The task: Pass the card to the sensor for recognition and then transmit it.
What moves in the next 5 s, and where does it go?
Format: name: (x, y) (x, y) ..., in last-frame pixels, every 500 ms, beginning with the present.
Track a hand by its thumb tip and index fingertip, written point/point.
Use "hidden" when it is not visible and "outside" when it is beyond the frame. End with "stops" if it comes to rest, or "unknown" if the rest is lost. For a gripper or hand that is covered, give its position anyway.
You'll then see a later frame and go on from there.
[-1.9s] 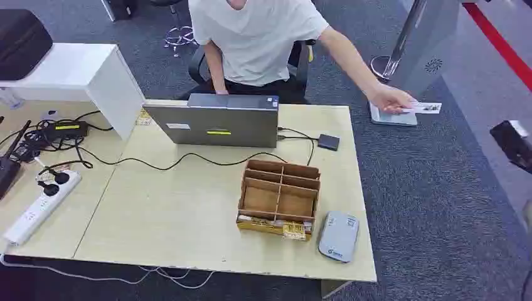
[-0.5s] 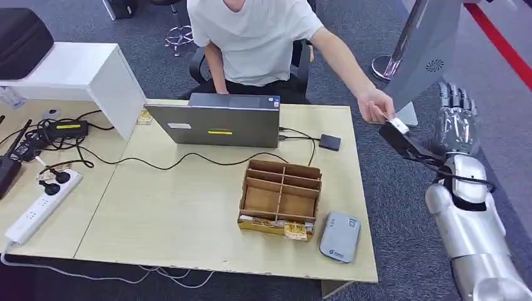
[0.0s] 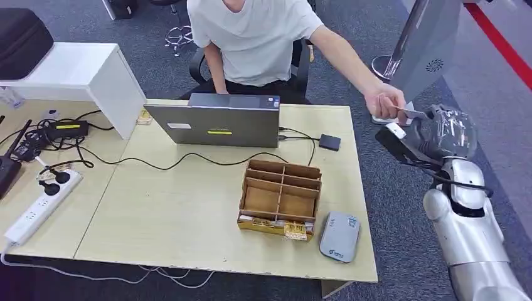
white ID card: (413, 112) (416, 113) (419, 131) (437, 168) (418, 210) (377, 232) (345, 240) (334, 244) (350, 232) (353, 186) (327, 115)
right robot hand: (418, 118)/(430, 112) (420, 117)/(431, 111) (421, 135)/(432, 128) (440, 172)/(451, 168) (420, 215)/(432, 212) (380, 237)/(391, 232) (347, 242)/(357, 237) (336, 244)/(346, 238) (352, 234)/(362, 229) (356, 189)/(366, 184) (329, 119)/(340, 114)
human hand on the left: (228, 96)/(224, 101) (228, 96)/(224, 101) (229, 95)/(224, 101) (234, 86)/(230, 96) (239, 64)/(236, 73) (241, 59)/(238, 69) (241, 51)/(245, 61) (243, 42)/(253, 52) (239, 60)/(244, 71) (232, 74)/(231, 86) (232, 76)/(231, 89)
human hand on the right: (402, 106)/(397, 115) (405, 105)/(400, 116) (354, 79)/(351, 91) outside outside outside outside outside outside (330, 128)/(339, 134) (347, 93)/(327, 119)

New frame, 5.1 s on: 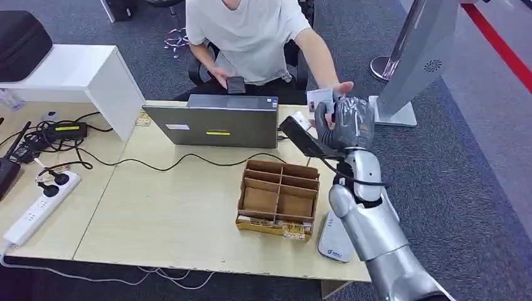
white ID card: (320, 101) (307, 108) (306, 119) (308, 118) (309, 116) (309, 116) (309, 116) (309, 116) (304, 116) stops
right robot hand: (322, 105)/(333, 100) (299, 132)/(322, 107) (289, 140)/(322, 101) (310, 180)/(350, 135) (330, 220)/(377, 168) (343, 243)/(385, 198) (324, 247)/(357, 201) (308, 254)/(334, 207) (293, 268)/(311, 219) (286, 265)/(304, 216) (288, 241)/(311, 194)
human hand on the left: (232, 76)/(231, 89) (231, 76)/(230, 88) (230, 74)/(229, 86) (229, 64)/(229, 76) (229, 55)/(228, 67) (230, 24)/(243, 30) (224, 0)/(235, 1) outside outside outside outside
human hand on the right: (351, 85)/(324, 115) (304, 106)/(306, 119) (297, 121)/(314, 126) (296, 112)/(309, 118) (296, 103)/(304, 109) (294, 103)/(303, 108) (293, 102)/(301, 106) (297, 102)/(304, 110) (289, 102)/(300, 110) stops

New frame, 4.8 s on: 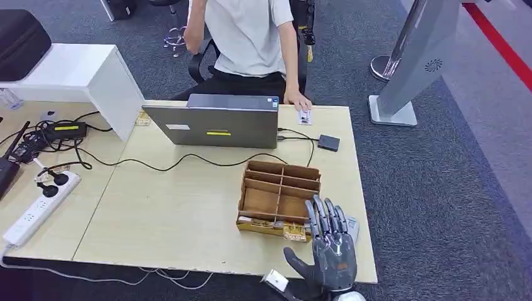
yellow patterned card: (294, 231) (294, 233) (293, 253) (294, 254) (294, 256) (294, 257) (289, 263) hidden hidden hidden hidden
right robot hand: (287, 249)/(308, 201) (290, 230)/(316, 184) (290, 232)/(316, 188) (284, 239)/(308, 193) (277, 247)/(299, 198) (271, 254)/(291, 204) (260, 261)/(274, 209) (255, 251)/(267, 200) (254, 246)/(265, 196) (252, 246)/(263, 197) (250, 247)/(260, 198)
human hand on the left: outside outside (208, 0)/(219, 0) (208, 3)/(220, 5) (208, 7)/(222, 11) (208, 10)/(224, 16) (198, 22)/(213, 28) (191, 13)/(208, 19) (191, 7)/(207, 15) (192, 11)/(208, 19) (192, 12)/(208, 19)
human hand on the right: (286, 102)/(299, 110) (286, 102)/(299, 110) (286, 102)/(299, 110) (289, 100)/(300, 106) (292, 98)/(301, 101) (295, 96)/(302, 97) (295, 95)/(300, 101) (278, 102)/(285, 112) (290, 104)/(299, 110) (294, 112)/(302, 118) (294, 114)/(302, 120)

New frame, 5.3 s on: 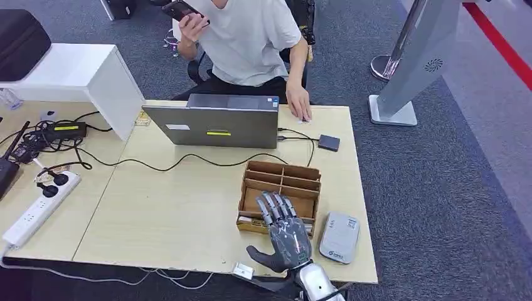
yellow patterned card: hidden hidden hidden hidden hidden hidden hidden hidden hidden (286, 278) (289, 293)
yellow patterned card: (266, 224) (266, 224) (266, 224) (266, 224) (266, 224) (266, 224) (266, 224) (266, 224) (266, 226) (264, 230) (273, 214)
brown divided organizer box: (279, 200) (279, 200) (279, 200) (279, 200) (279, 200) (279, 200) (279, 200) (279, 200) (279, 202) (276, 211) (281, 213)
right robot hand: (249, 248)/(258, 199) (249, 249)/(259, 200) (250, 249)/(260, 201) (250, 249)/(261, 200) (250, 249)/(261, 200) (252, 251)/(263, 202) (254, 253)/(265, 205) (255, 254)/(266, 207) (259, 243)/(265, 218) (264, 233)/(269, 224) (274, 219)/(280, 210)
human hand on the left: (191, 12)/(208, 19) (188, 20)/(205, 27) (184, 30)/(202, 36) (178, 40)/(197, 49) (178, 42)/(196, 51) (177, 42)/(196, 51) (176, 40)/(194, 49) (176, 38)/(191, 46) (182, 23)/(198, 27) (184, 19)/(201, 24) (185, 19)/(201, 24)
human hand on the right: (293, 114)/(302, 120) (292, 114)/(301, 120) (289, 112)/(299, 120) (285, 108)/(298, 121) stops

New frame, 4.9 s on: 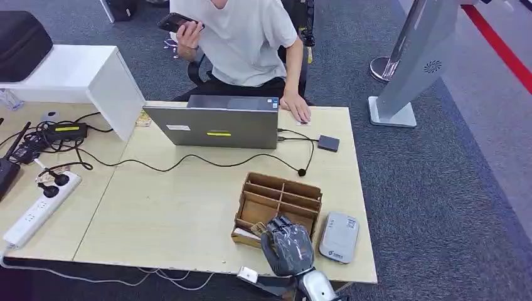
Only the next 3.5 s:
yellow patterned card: (264, 231) (307, 147) (352, 68) (368, 42) (326, 101) (327, 120) stops
brown divided organizer box: (278, 215) (292, 204) (295, 202) (295, 202) (295, 202) (296, 203) stops
right robot hand: (265, 235)/(270, 226) (311, 152)/(319, 146) (356, 72)/(368, 64) (369, 46)/(382, 35) (362, 79)/(391, 33) (379, 83)/(416, 44) outside outside
human hand on the left: (185, 19)/(201, 24) (185, 20)/(202, 25) (183, 17)/(200, 22) (184, 16)/(201, 22) (181, 9)/(199, 15) (187, 13)/(206, 19) (192, 25)/(210, 31) (191, 43)/(209, 52)
human hand on the right: (285, 108)/(298, 121) (287, 108)/(300, 119) (313, 111)/(314, 120) (359, 43)/(366, 52) (326, 98)/(334, 104) (323, 113)/(332, 118) (298, 103)/(309, 114) (299, 104)/(308, 116)

